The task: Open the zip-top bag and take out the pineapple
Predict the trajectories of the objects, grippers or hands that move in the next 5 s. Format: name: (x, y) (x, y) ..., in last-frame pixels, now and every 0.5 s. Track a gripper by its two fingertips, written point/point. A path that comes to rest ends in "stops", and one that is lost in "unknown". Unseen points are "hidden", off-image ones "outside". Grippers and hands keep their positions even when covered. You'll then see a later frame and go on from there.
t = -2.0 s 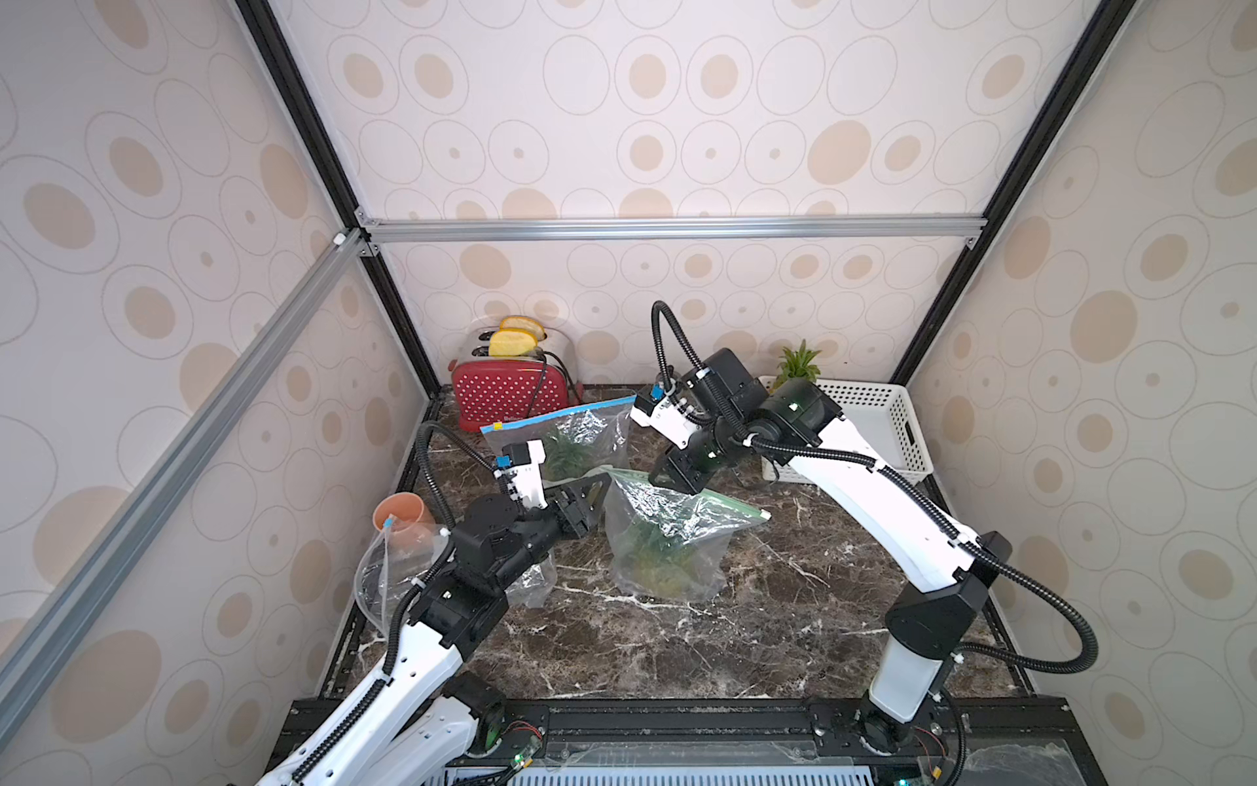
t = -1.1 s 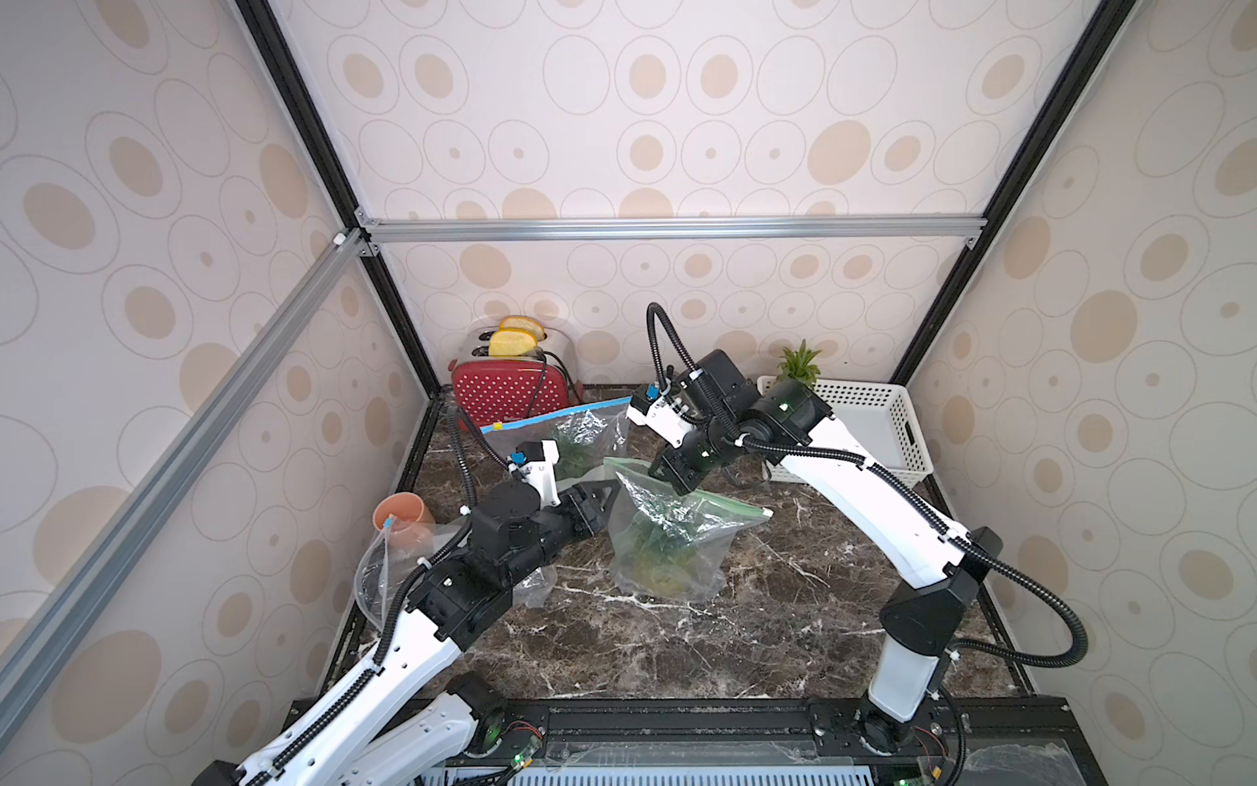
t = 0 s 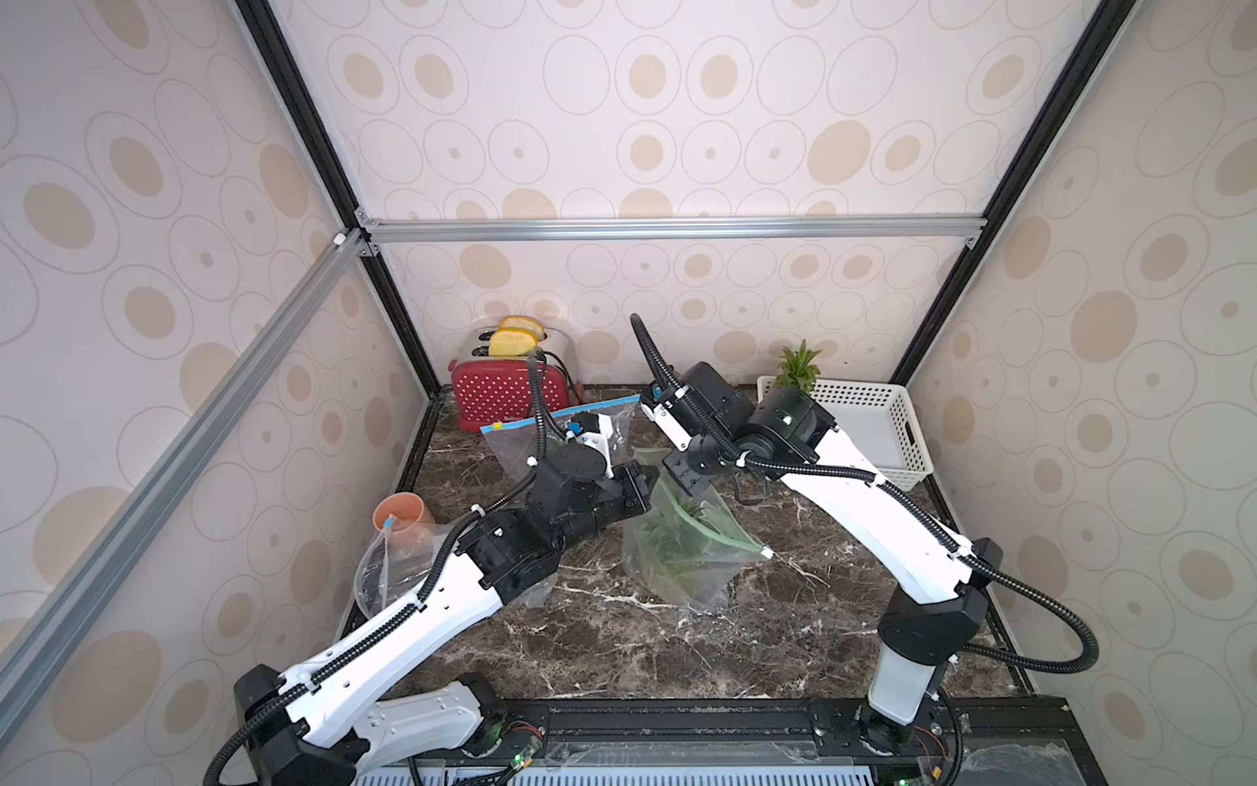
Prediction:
green zip-top bag: (689, 538) (689, 531) (686, 531) (685, 531) (683, 533) (682, 536) (682, 541) (682, 544) (680, 538) (694, 518) (707, 497)
green-yellow pineapple: (678, 554) (680, 554) (680, 554) (680, 554) (680, 554) (680, 554) (680, 555) (680, 556) (683, 543) (698, 514) (713, 485)
robot's left gripper: (656, 473)/(658, 472) (647, 476)/(648, 476) (646, 478)/(647, 477) (623, 483)/(624, 483) (616, 493)/(617, 493) (610, 499)/(611, 499) (602, 506)/(603, 505) (599, 508)/(600, 508) (597, 515)/(602, 514) (607, 556)/(628, 537) (651, 528)/(663, 498)
robot's right gripper: (683, 459)/(684, 458) (705, 446)/(707, 445) (700, 448)/(716, 435) (684, 473)/(693, 464) (672, 507)/(694, 484) (656, 531)/(695, 493) (657, 542)/(696, 506) (654, 538)/(690, 507) (664, 513)/(670, 509) (694, 477)/(700, 471) (713, 449)/(720, 442)

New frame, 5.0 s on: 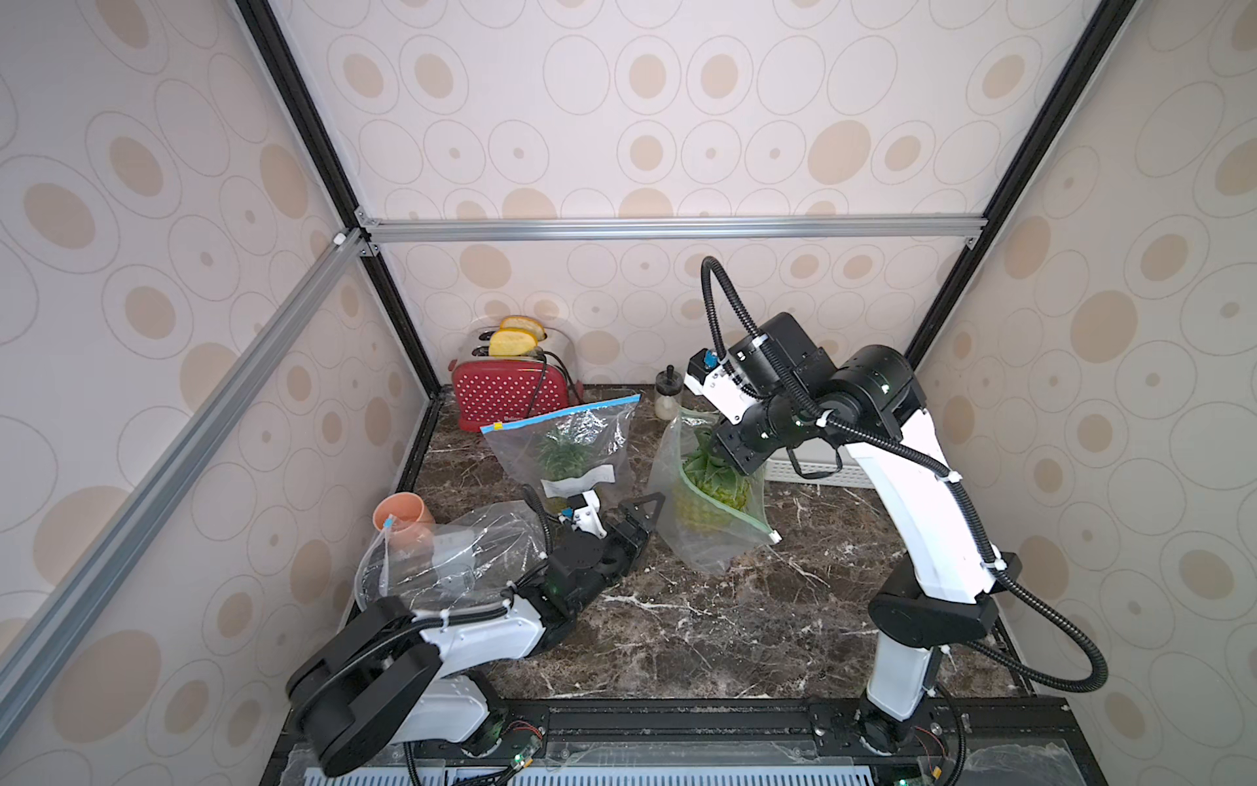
green zip-top bag: (707, 497) (722, 510) (740, 519) (756, 512) (761, 507) (759, 506) (754, 498) (743, 500) stops
green-yellow pineapple: (713, 485) (728, 481) (750, 476) (763, 474) (761, 474) (759, 472) (765, 467) (758, 464) (756, 464) (754, 452) (756, 444)
robot's left gripper: (651, 528)/(663, 498) (672, 505)/(680, 477) (703, 502)/(716, 473) (699, 528)/(738, 519) (711, 549)/(761, 560) (719, 543)/(744, 548) (721, 530)/(722, 530) (686, 527)/(687, 526) (689, 527)/(690, 527) (683, 517)/(684, 517) (672, 511)/(674, 511)
robot's right gripper: (713, 449)/(720, 442) (717, 447)/(724, 441) (742, 449)/(749, 442) (766, 433)/(774, 427) (762, 436)/(769, 430) (758, 436)/(766, 431) (761, 434)/(769, 428) (769, 426)/(777, 420) (773, 431)/(781, 425) (755, 416)/(763, 410) (770, 412)/(779, 407)

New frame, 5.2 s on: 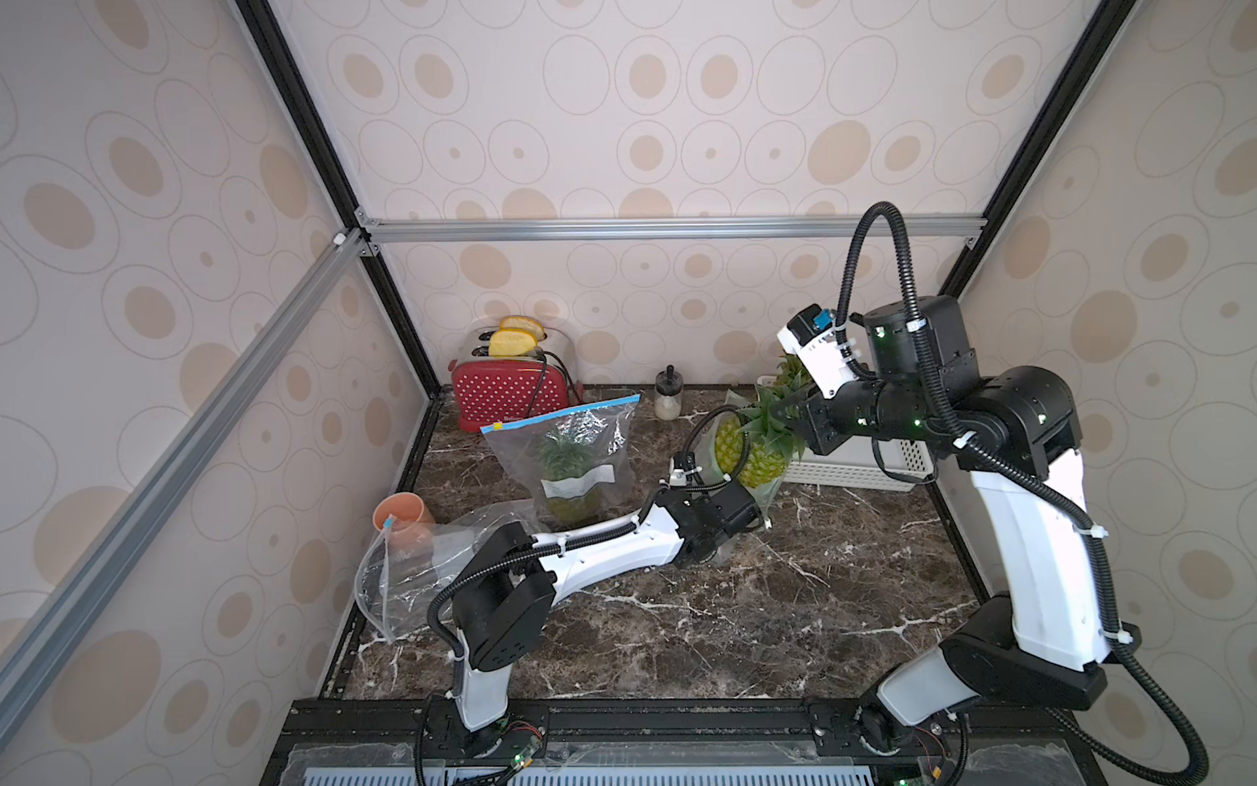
green-yellow pineapple: (758, 442) (770, 450) (768, 447) (762, 442) (770, 432) (855, 417) (894, 410) (855, 403) (821, 413) (797, 419) (793, 422)
robot's left gripper: (667, 509)/(669, 509) (655, 517)/(657, 517) (647, 519)/(648, 519) (654, 517)/(655, 517) (658, 496)/(659, 496) (631, 522)/(653, 518) (631, 472)/(669, 465) (618, 451)/(659, 448) (618, 448)/(660, 445) (609, 455)/(652, 452) (609, 460)/(651, 457)
robot's right gripper: (774, 410)/(783, 405) (787, 415)/(796, 409) (801, 410)/(810, 403) (796, 406)/(805, 399) (807, 396)/(816, 390) (857, 367)/(868, 362) (902, 365)/(912, 364) (860, 367)/(869, 366) (825, 376)/(834, 376) (807, 383)/(815, 383) (805, 390)/(813, 391)

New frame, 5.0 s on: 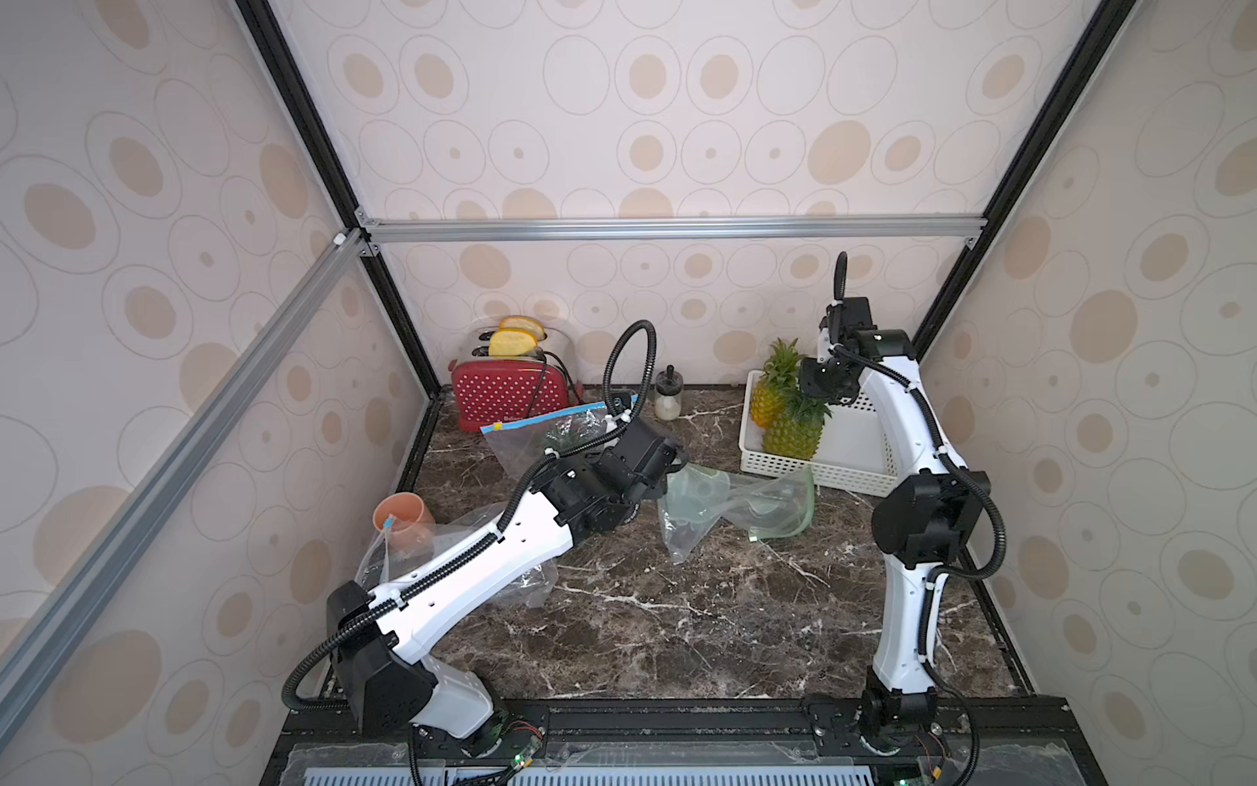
green zip-top bag: (731, 505) (731, 505) (731, 504) (731, 503) (731, 503) (731, 503) (731, 503) (731, 503) (790, 529) stops
clear bag with blue zipper: (566, 458) (566, 458) (566, 458) (566, 458) (566, 458) (566, 458) (573, 468) (583, 456) (628, 507) (633, 533) (636, 547)
small pineapple with dark leaves: hidden hidden hidden hidden (570, 481) (570, 481) (573, 481) (585, 464) (623, 521) (630, 543) (633, 555)
robot's left gripper: (609, 460)/(651, 457) (611, 459)/(653, 456) (595, 450)/(639, 445) (585, 458)/(630, 453) (540, 448)/(579, 430) (550, 427)/(592, 399) (553, 452)/(581, 426) (579, 441)/(582, 438) (620, 483)/(624, 482) (638, 531)/(642, 530) (616, 520)/(653, 510)
robot's right gripper: (805, 390)/(813, 391) (774, 391)/(801, 391) (759, 390)/(798, 381) (751, 405)/(788, 396) (724, 398)/(760, 388) (726, 412)/(762, 399) (730, 424)/(766, 410) (737, 422)/(774, 408) (755, 432)/(794, 417) (757, 452)/(796, 437) (750, 454)/(786, 438)

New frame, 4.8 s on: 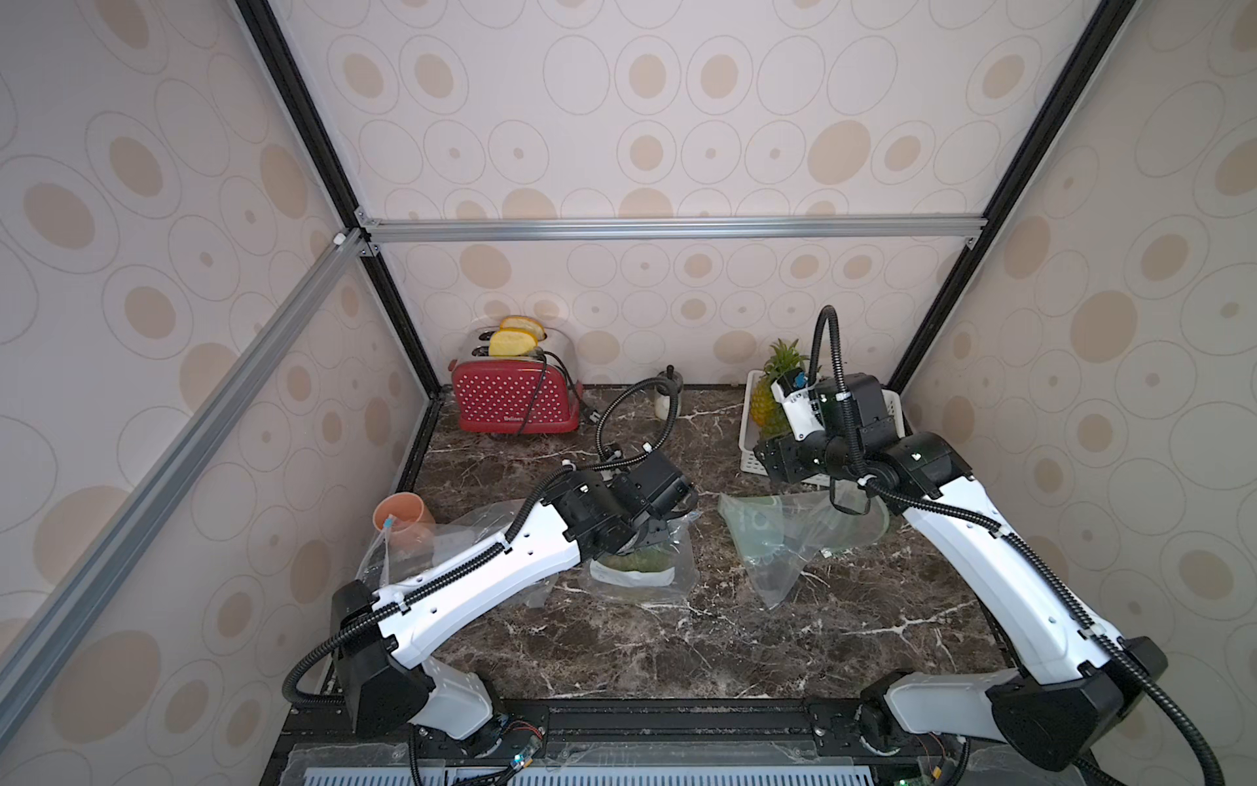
robot's left gripper: (625, 529)/(653, 521) (606, 502)/(649, 490) (522, 488)/(566, 469) (477, 541)/(521, 520) (480, 545)/(522, 522) (478, 548)/(516, 525) (481, 547)/(515, 528) (483, 549)/(516, 530) (513, 532)/(539, 521) (546, 512)/(576, 514) (558, 505)/(585, 513)
robot's right gripper: (756, 451)/(794, 437) (743, 447)/(777, 426) (667, 472)/(687, 440) (597, 491)/(611, 457) (592, 489)/(604, 455) (573, 525)/(578, 488) (561, 526)/(564, 498) (558, 517)/(559, 508) (565, 518)/(566, 514) (572, 507)/(573, 503) (574, 509)/(575, 505)

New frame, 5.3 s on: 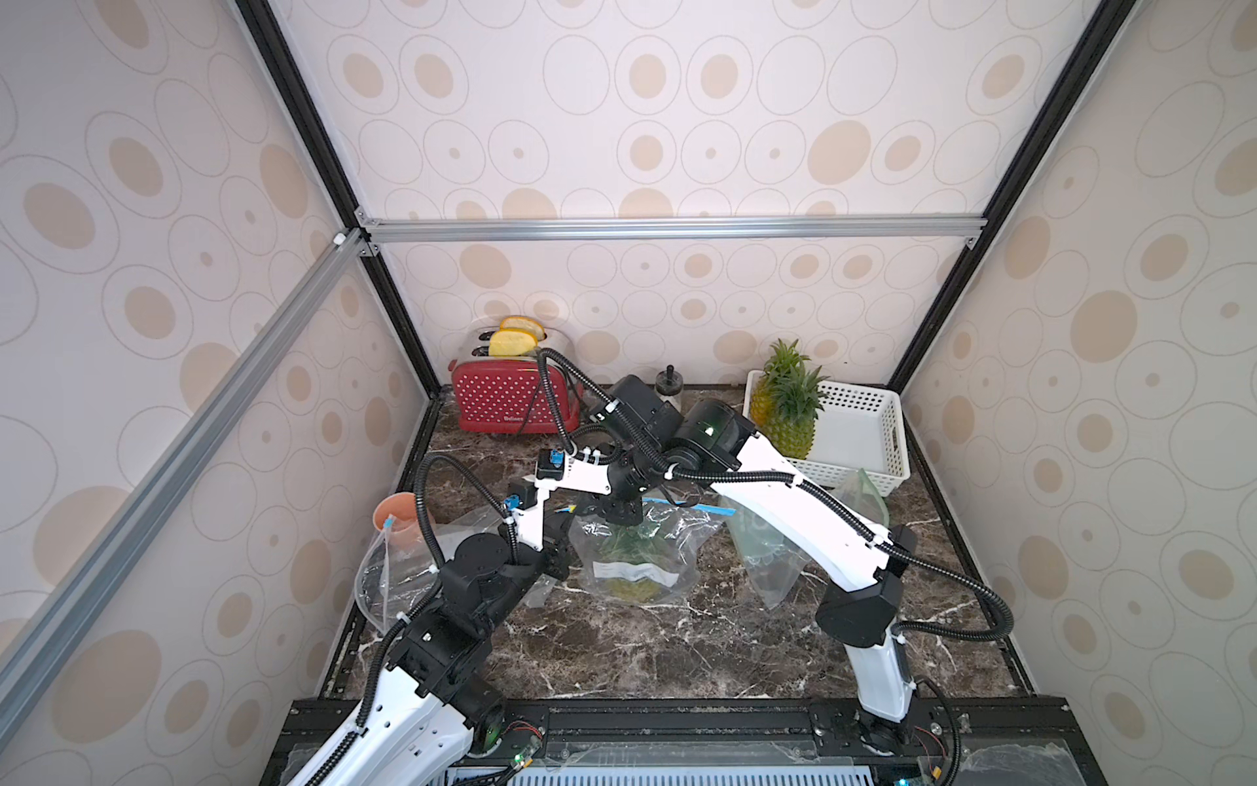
robot's left gripper: (573, 506)/(575, 507) (566, 503)/(568, 503) (555, 506)/(557, 506) stops
robot's right gripper: (578, 513)/(578, 509) (577, 506)/(577, 502) (593, 501)/(593, 497) (663, 496)/(664, 492) (716, 496)/(718, 493) (729, 504)/(738, 483) (635, 492)/(636, 490) (611, 502)/(612, 501) (603, 504)/(605, 503) (606, 513)/(607, 511) (599, 495)/(609, 487)

